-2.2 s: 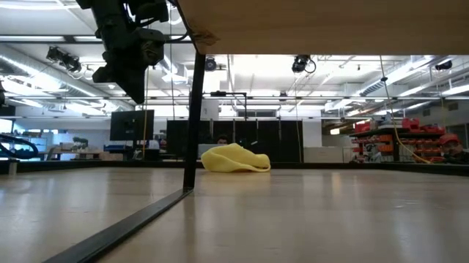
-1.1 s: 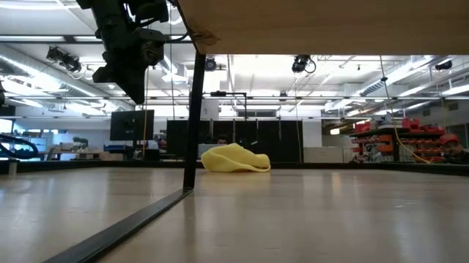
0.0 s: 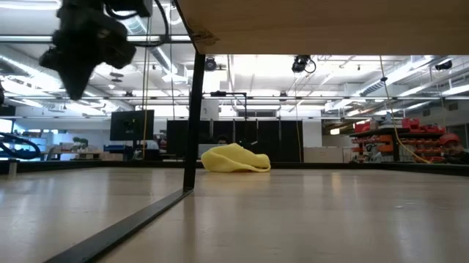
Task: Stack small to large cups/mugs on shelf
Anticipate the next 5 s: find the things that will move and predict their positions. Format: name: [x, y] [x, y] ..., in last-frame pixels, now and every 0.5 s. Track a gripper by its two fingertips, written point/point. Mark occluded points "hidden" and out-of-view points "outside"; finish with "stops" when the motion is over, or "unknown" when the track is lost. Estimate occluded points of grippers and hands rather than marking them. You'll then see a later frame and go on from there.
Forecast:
robot's left gripper: [78, 101]/[80, 100] [17, 78]/[18, 77] outside outside outside outside outside outside outside outside outside

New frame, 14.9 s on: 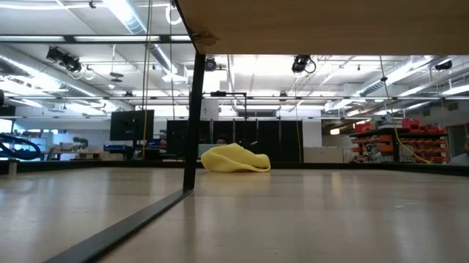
robot's left gripper: outside outside outside outside outside [102, 12]/[99, 9] [106, 48]/[104, 45] stops

